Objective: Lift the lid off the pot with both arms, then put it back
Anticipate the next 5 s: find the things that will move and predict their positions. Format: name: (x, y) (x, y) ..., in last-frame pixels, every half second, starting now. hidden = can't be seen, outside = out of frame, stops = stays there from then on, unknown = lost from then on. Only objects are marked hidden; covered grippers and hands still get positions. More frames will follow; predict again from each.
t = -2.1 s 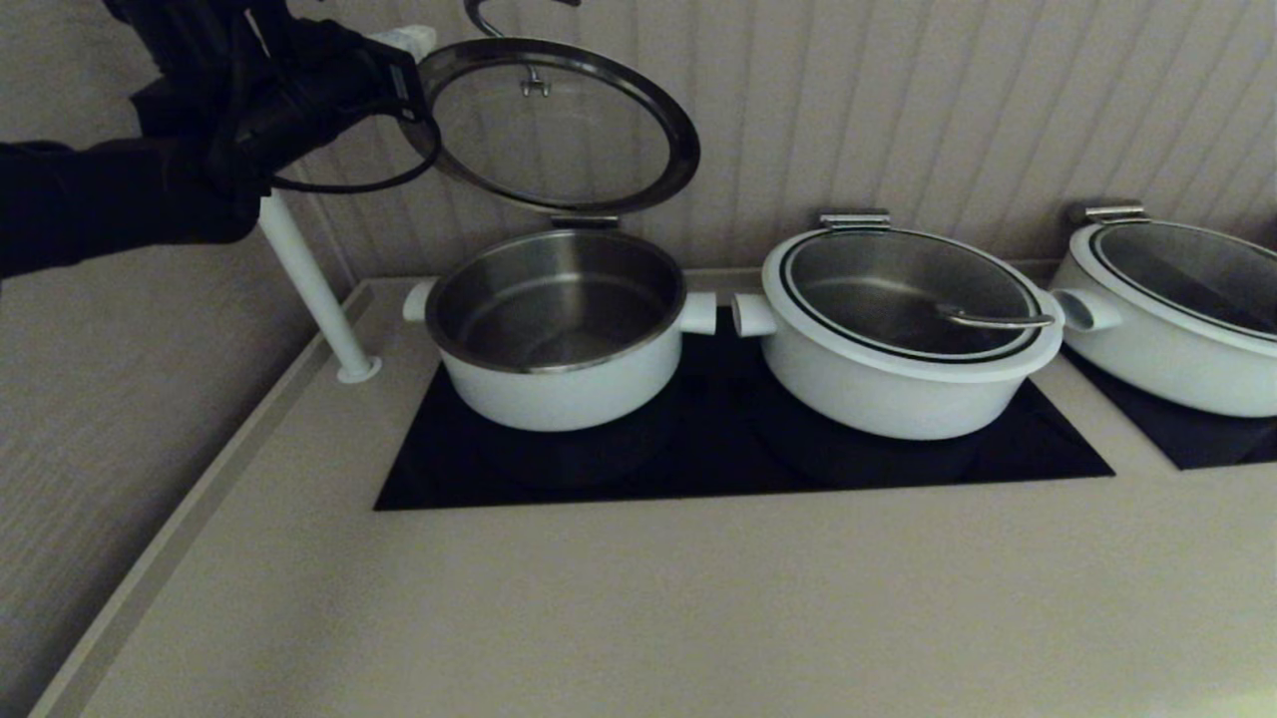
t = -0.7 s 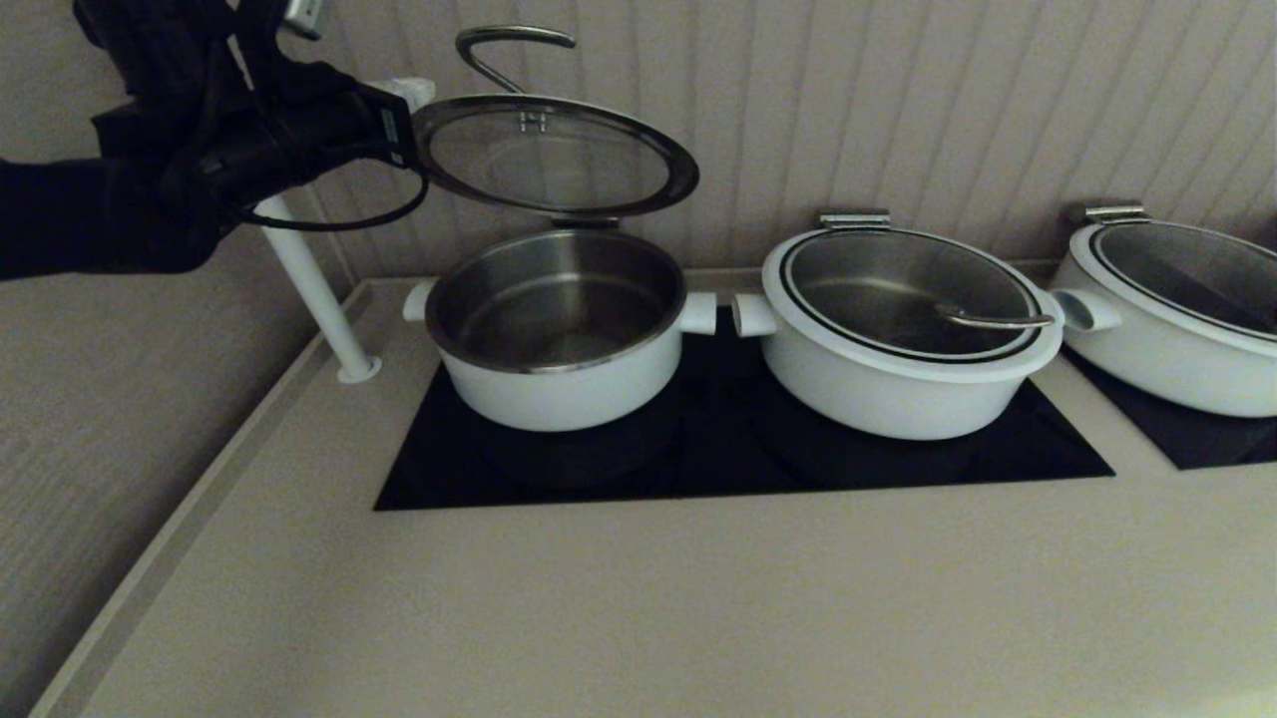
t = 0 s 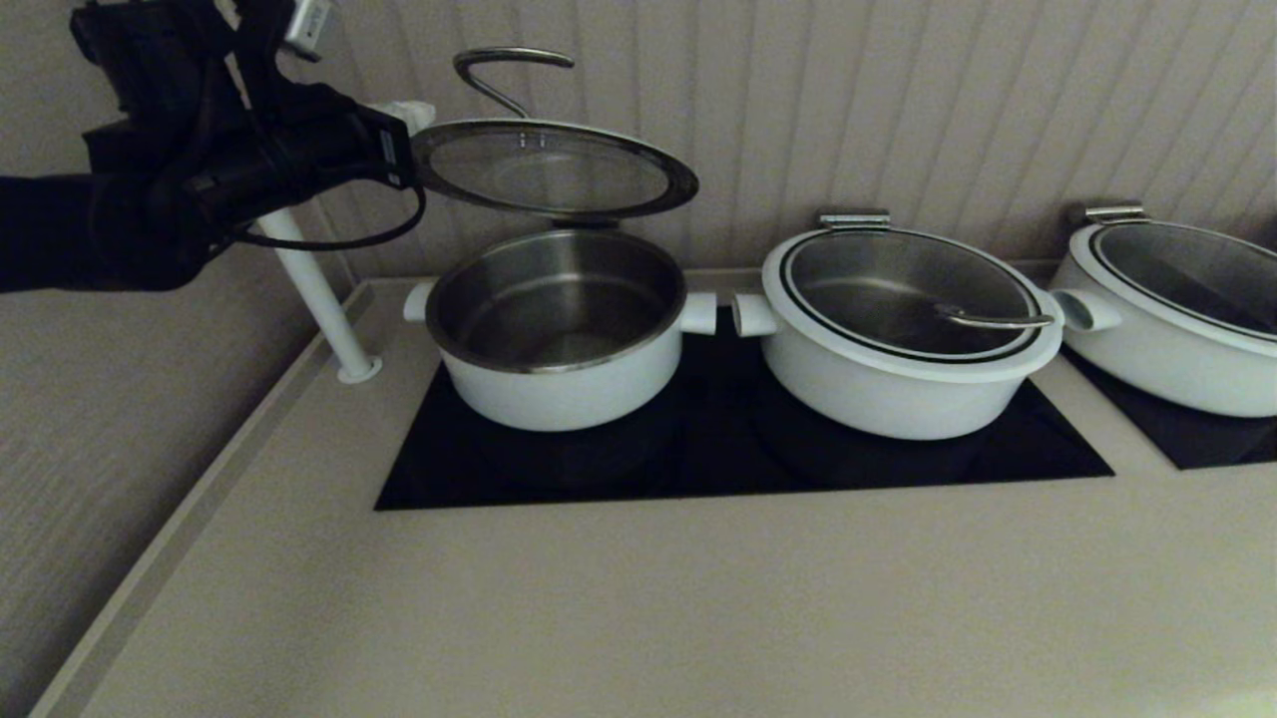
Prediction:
glass pot lid with white rim: (553, 166) (552, 188) (551, 209) (551, 214) (551, 217) (549, 229) (549, 236) (549, 239) (549, 241) (549, 246) (549, 252)
robot's left gripper: (421, 126) (420, 142) (421, 169) (421, 192) (422, 212) (425, 226) (427, 238) (427, 243) (427, 245) (428, 256) (428, 264)

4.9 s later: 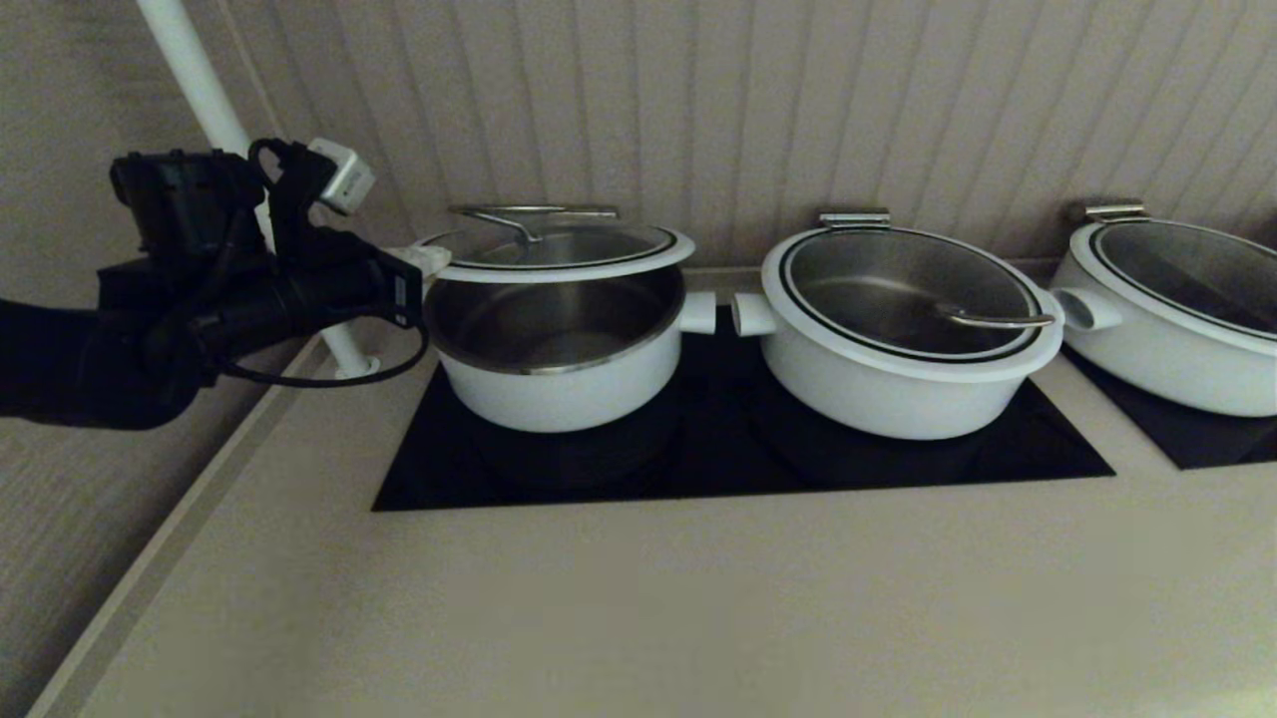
glass pot lid with white rim: (549, 249) (549, 257) (549, 261) (549, 265) (549, 269) (551, 279) (552, 285) (553, 291) stops
robot's left gripper: (428, 261) (428, 275) (428, 279) (429, 289) (430, 300) (431, 322) (435, 332) (442, 343) (444, 361) (443, 374) (438, 371)

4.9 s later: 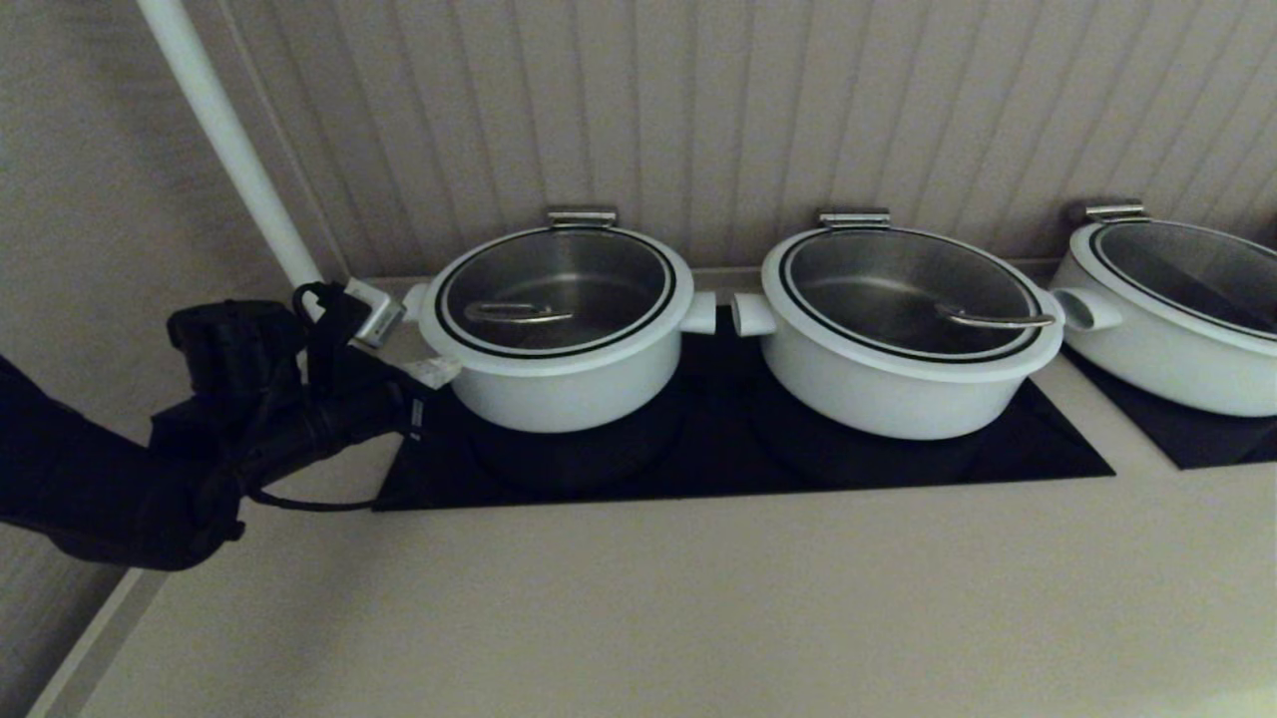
robot's left gripper: (441, 372) (422, 372) (406, 355) (393, 335) (368, 318) (336, 335) (274, 389) (200, 505) (118, 685) outside outside

